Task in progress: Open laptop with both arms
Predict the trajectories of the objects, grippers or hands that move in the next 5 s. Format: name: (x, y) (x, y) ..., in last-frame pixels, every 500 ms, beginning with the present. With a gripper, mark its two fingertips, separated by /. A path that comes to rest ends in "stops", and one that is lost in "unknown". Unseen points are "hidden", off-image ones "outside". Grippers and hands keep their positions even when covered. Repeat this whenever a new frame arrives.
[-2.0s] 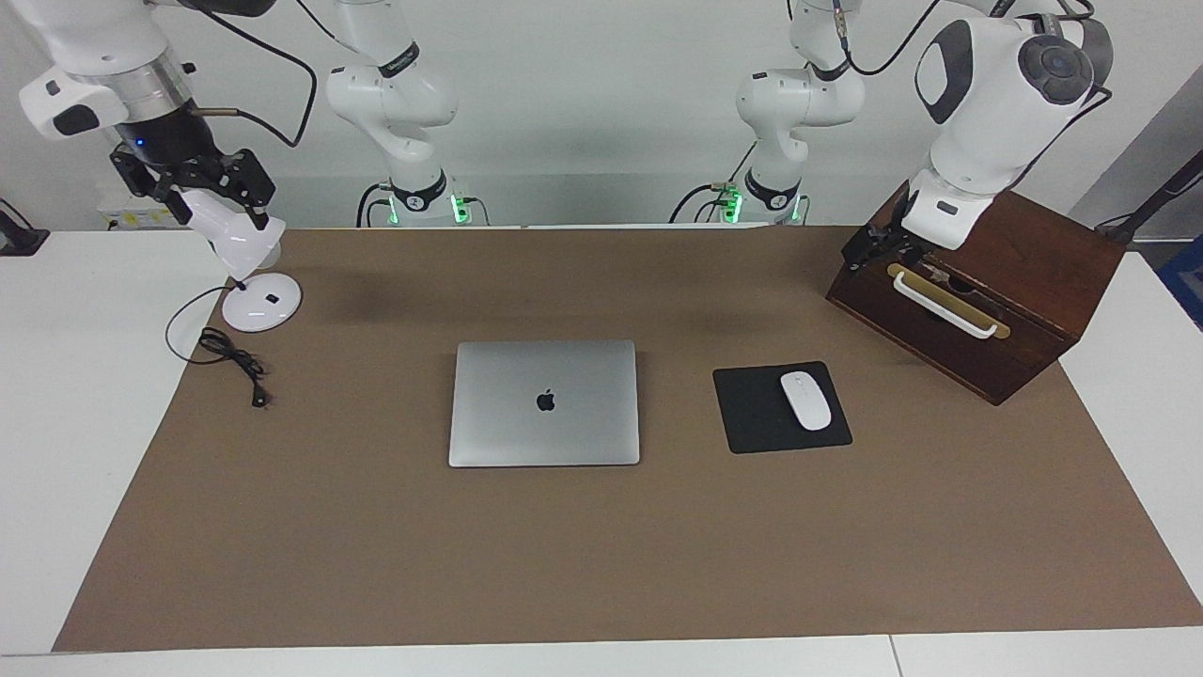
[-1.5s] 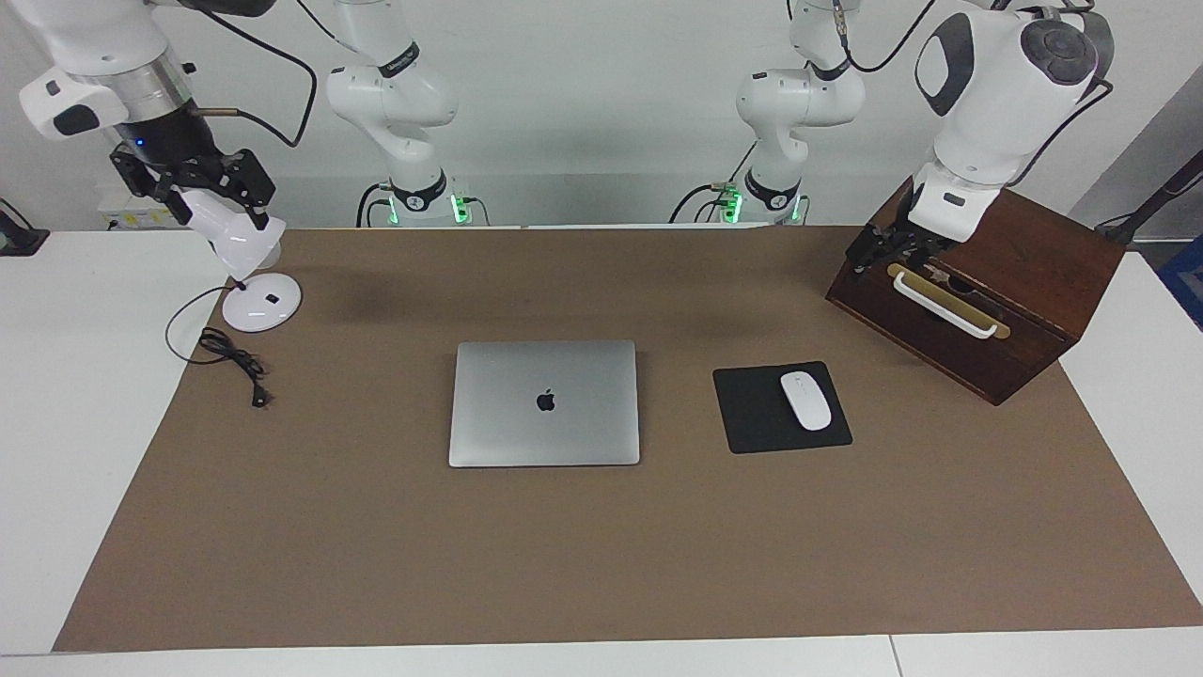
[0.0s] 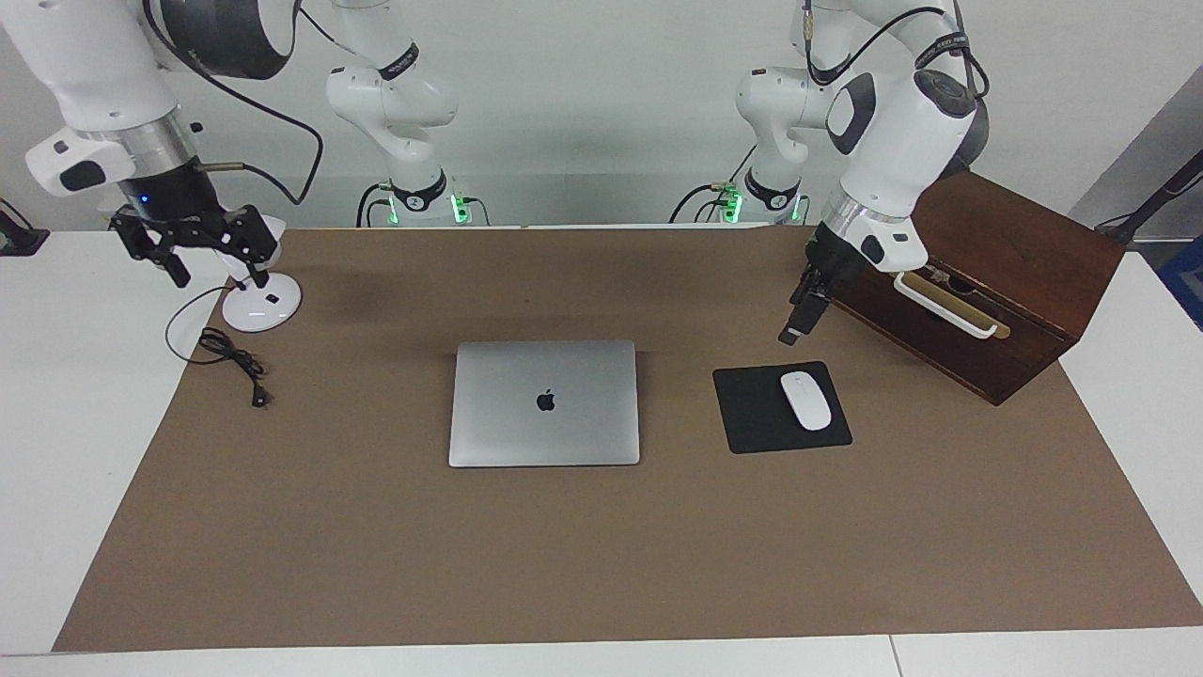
robot's left gripper: (789, 341)/(797, 306) (742, 332)/(746, 295) (728, 328)/(722, 309) (718, 329)/(718, 329) (694, 340)/(694, 340) (676, 343)/(676, 342) (653, 340)/(652, 340) (638, 346)/(637, 345) (627, 350)/(627, 350) (622, 355)/(622, 354) (621, 359)/(620, 359)
robot's right gripper: (186, 281)/(260, 282) (228, 376)/(297, 373) (282, 415)/(341, 413) (363, 428)/(404, 434) (441, 408)/(468, 421) (480, 383)/(498, 396) (508, 347)/(520, 357) (516, 336)/(526, 348) (531, 328)/(544, 341) (519, 336)/(529, 351) (518, 338)/(529, 353)

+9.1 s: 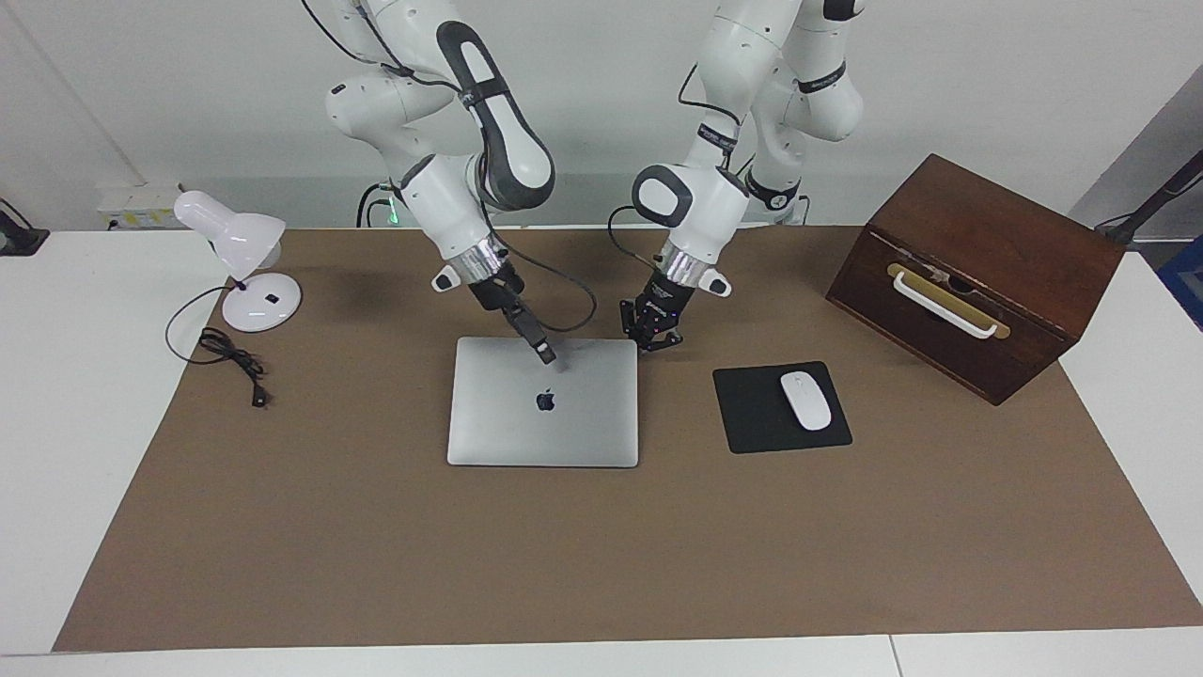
robot's right gripper: (536, 346)/(550, 361) (535, 354)/(548, 368) (541, 358)/(553, 371) (536, 369)/(546, 379) (522, 378)/(529, 387) (507, 388)/(513, 395) (498, 400)/(502, 408) (499, 415)/(503, 424) (494, 423)/(497, 432) (520, 410)/(518, 420) (549, 376)/(542, 384)

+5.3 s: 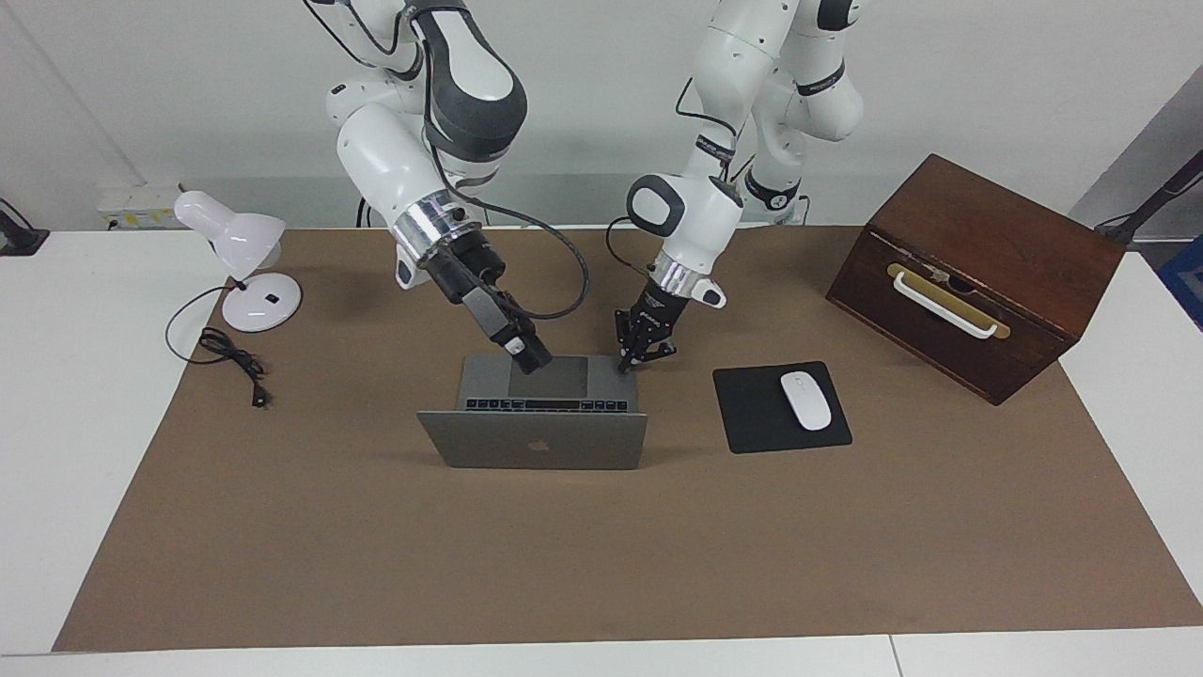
robot's left gripper: (623, 374)/(623, 373) (635, 389)/(635, 389) (660, 403)/(659, 403) (708, 423)/(707, 423) (754, 444)/(754, 443) (772, 439)/(772, 439) (786, 400)/(786, 399) (795, 338)/(795, 338) (818, 293)/(833, 280) (853, 262)/(900, 246) (859, 258)/(908, 245)
robot's right gripper: (545, 365)/(535, 370) (513, 352)/(499, 341) (468, 351)/(475, 319) (357, 379)/(408, 339) (288, 385)/(370, 357) (280, 376)/(367, 355) (259, 330)/(340, 318) (208, 259)/(281, 254) (228, 228)/(295, 230) (232, 231)/(296, 235) (224, 234)/(289, 238)

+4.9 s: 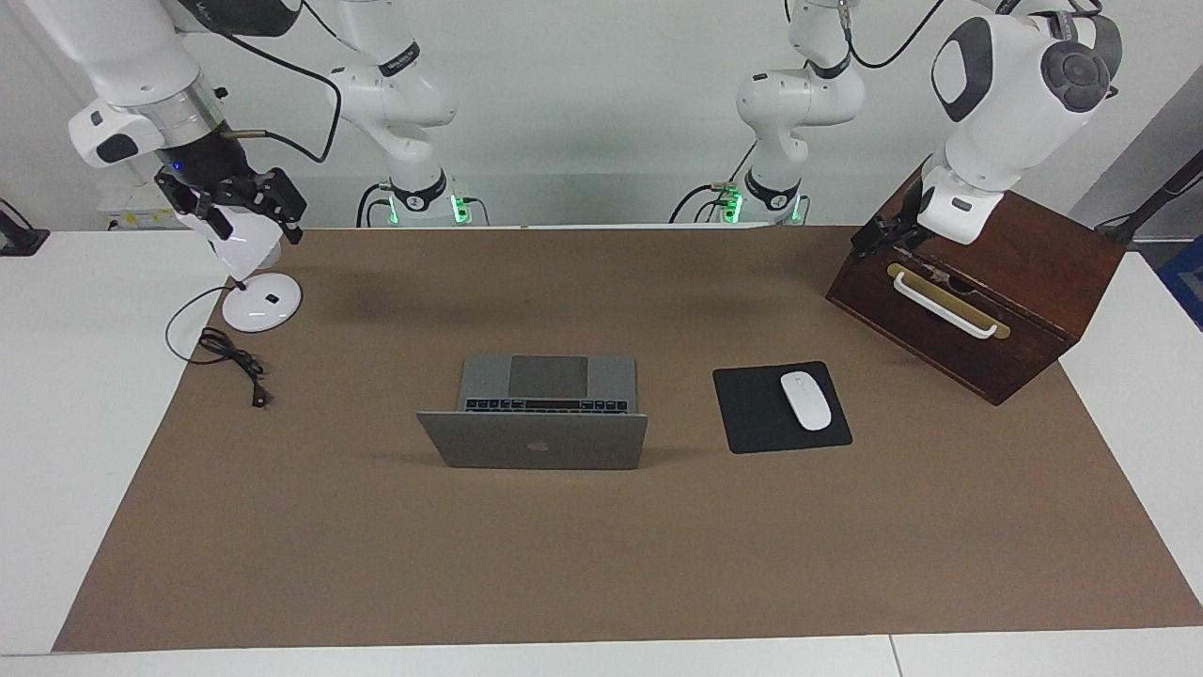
robot's left gripper: (860, 258)/(909, 245) (863, 265)/(913, 255) (868, 290)/(920, 282) (867, 295)/(919, 287) (877, 283)/(930, 276) (876, 282)/(930, 275) (875, 282)/(929, 274) (877, 281)/(932, 275) stops

